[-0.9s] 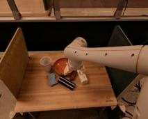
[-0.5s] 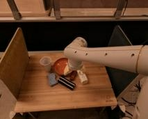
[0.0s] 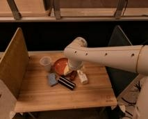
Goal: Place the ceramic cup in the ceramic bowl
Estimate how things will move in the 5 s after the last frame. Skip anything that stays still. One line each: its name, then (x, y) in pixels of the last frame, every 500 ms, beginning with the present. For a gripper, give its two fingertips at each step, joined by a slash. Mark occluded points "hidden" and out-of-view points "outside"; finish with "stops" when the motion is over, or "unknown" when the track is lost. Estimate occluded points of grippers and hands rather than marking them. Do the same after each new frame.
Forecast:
translucent white cup: (46, 64) (46, 64) (46, 64) (46, 64) (46, 64) (46, 64) (46, 64) (46, 64) (46, 64) (46, 64) (42, 65)
robot's right gripper: (66, 74)/(83, 71) (66, 74)/(83, 71) (66, 74)/(83, 71) (67, 72)/(83, 68) (60, 63)/(75, 58) (60, 62)/(75, 57) (51, 66)/(64, 60) (45, 65)/(58, 59) (44, 62)/(56, 56) (46, 64)/(56, 60) (44, 64)/(47, 63)

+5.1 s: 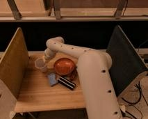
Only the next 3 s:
translucent white cup: (41, 65) (52, 63) (62, 61) (65, 61) (62, 63) (61, 63) (61, 63)
robot's right gripper: (45, 63)/(46, 62) (54, 55)/(55, 55) (70, 57)/(70, 56) (69, 61)/(70, 61) (67, 62)/(67, 62) (65, 62)/(66, 62) (61, 62)/(69, 62)

